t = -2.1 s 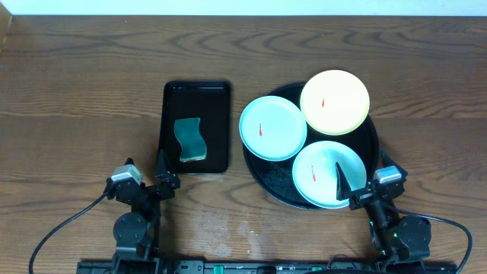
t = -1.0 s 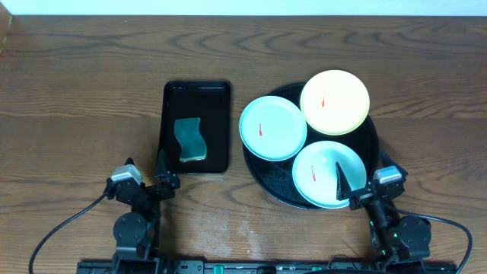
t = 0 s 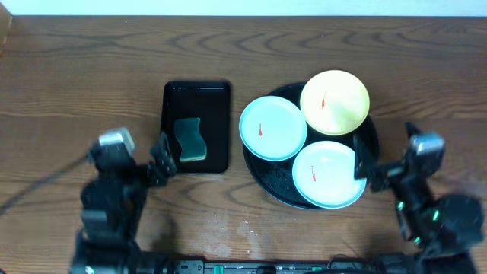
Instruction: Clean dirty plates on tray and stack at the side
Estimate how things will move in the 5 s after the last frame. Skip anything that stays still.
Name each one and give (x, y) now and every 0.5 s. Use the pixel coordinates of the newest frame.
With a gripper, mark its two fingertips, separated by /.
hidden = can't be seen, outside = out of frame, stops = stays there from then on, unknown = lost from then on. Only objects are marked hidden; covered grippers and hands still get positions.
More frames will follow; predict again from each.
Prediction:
green and yellow sponge: (190, 139) (190, 139) (190, 139) (190, 140) (191, 137) (202, 117) (244, 103) (280, 129) (273, 119) (270, 112) (277, 135)
robot's left gripper: (131, 133)/(169, 130) (151, 120)/(185, 115) (175, 134)/(198, 128) (194, 137)/(196, 136) (189, 125)/(191, 124) (205, 114)/(207, 114) (254, 105)/(256, 105) (280, 129)/(282, 129) (255, 124)/(257, 124) (265, 117)/(267, 117) (276, 141)/(278, 141)
robot's right gripper: (356, 135)/(404, 124) (336, 107)/(377, 101) (321, 111)/(357, 106) (323, 111)/(354, 106) (314, 117)/(329, 117) (300, 129)/(307, 129) (302, 129)/(302, 129) (308, 133)/(308, 133) (308, 134)/(308, 134) (310, 135)/(310, 135) (313, 135)/(313, 135)

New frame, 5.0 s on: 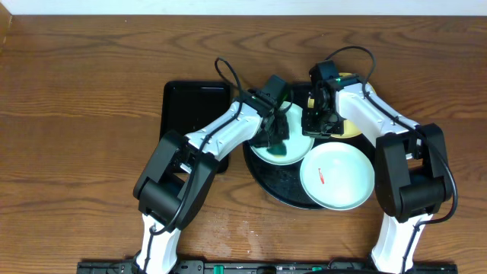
green and yellow sponge: (277, 135) (261, 137) (265, 132) (266, 133) (272, 134) (273, 134) (266, 131) (281, 133) (279, 133) (259, 128) (246, 123)
robot's left gripper: (276, 141)/(278, 141) (259, 136)/(261, 135) (261, 135)/(275, 133) (258, 128)/(275, 127) (271, 124)/(272, 125) (274, 130)/(275, 130) (255, 124)/(257, 124) (286, 123)/(287, 123) (291, 137)/(293, 136) (256, 122)/(258, 122) (245, 112)/(247, 112)

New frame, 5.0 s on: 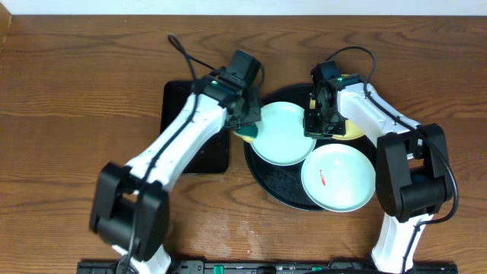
green and yellow sponge: (246, 123) (197, 142) (193, 142) stops
light blue plate: (282, 133) (282, 133) (308, 111) (301, 113) (292, 100) (295, 94) (296, 94) (332, 94) (367, 94) (403, 111) (436, 136)
robot's left gripper: (245, 112)/(247, 112) (189, 132)/(201, 129) (187, 120)/(212, 113) (179, 118)/(208, 111) (173, 121)/(203, 114) stops
robot's right gripper: (315, 136)/(315, 136) (316, 135)/(316, 135) (341, 104)/(341, 104) (324, 104)/(324, 104) (318, 101)/(318, 101) (324, 98)/(324, 98) (324, 98)/(324, 98) (315, 98)/(315, 98) (365, 100)/(365, 100) (474, 137)/(474, 137) (462, 155)/(471, 166)

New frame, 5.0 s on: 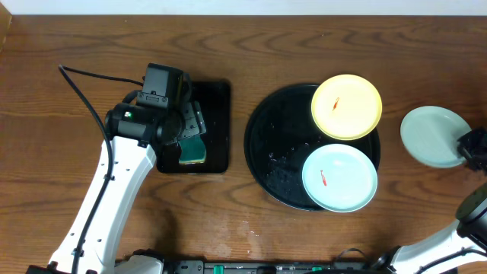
light blue plate: (339, 178) (339, 178) (338, 181) (330, 176) (310, 156) (291, 157) stops
robot's left gripper: (172, 121)/(202, 114) (172, 121)/(202, 114) (172, 121)/(202, 114) (172, 121)/(202, 114) (172, 121)/(202, 114) (172, 121)/(202, 114) (174, 124)/(204, 117) (180, 133)/(207, 127) (194, 133)/(196, 133) (187, 130)/(208, 127) (193, 131)/(195, 130)
robot's right gripper: (464, 158)/(469, 164) (421, 127)/(440, 141) (366, 175)/(387, 181) (369, 189)/(369, 189) (338, 145)/(338, 145) (322, 154)/(332, 154) (321, 151)/(328, 150) (325, 152)/(325, 152) stops

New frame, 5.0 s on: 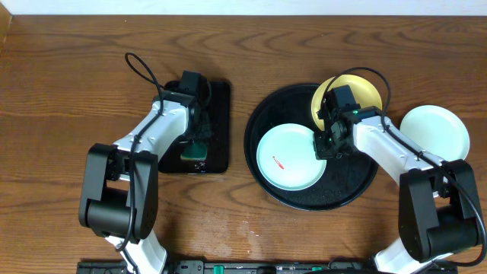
green and yellow sponge: (196, 142) (199, 133) (208, 132) (261, 142) (285, 147) (289, 150) (294, 152) (290, 154) (281, 151) (272, 140) (285, 146)
light blue plate: (291, 157) (291, 157) (291, 157) (291, 156) (290, 154) (288, 153) stops
yellow plate: (347, 107) (347, 107) (347, 107) (348, 108) (349, 110) (351, 112) (353, 115) (353, 115) (355, 117) (358, 122) (356, 117)
robot's left gripper: (193, 131)/(195, 131) (197, 120)/(199, 120) (209, 116)/(211, 116) (272, 127)/(274, 127) (292, 154)/(294, 154) (262, 141)/(263, 142) (283, 138)/(284, 138) (302, 155)/(304, 155) (262, 138)/(264, 138) (266, 130)/(268, 130) (290, 138)/(292, 138)

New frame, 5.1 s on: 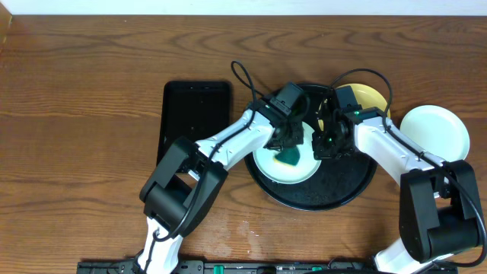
green and yellow sponge: (288, 148) (272, 144) (226, 128) (193, 124) (192, 130) stops
light blue plate: (287, 151) (288, 153) (288, 153) (288, 153) (294, 146) (309, 133) (313, 130) (305, 131) (298, 128) (300, 124) (301, 123)
robot's left gripper: (293, 141)/(294, 141) (268, 142)/(270, 142) (211, 102)/(213, 101) (184, 114)/(196, 112) (176, 96)/(205, 89) stops
robot's right gripper: (321, 153)/(321, 153) (322, 154)/(322, 154) (322, 154)/(322, 154) (321, 153)/(321, 153) (320, 149)/(320, 149) (349, 127)/(349, 127) (347, 117)/(347, 117) (336, 116)/(336, 116) (323, 120)/(323, 120) (326, 118)/(326, 118) (326, 117)/(326, 117)

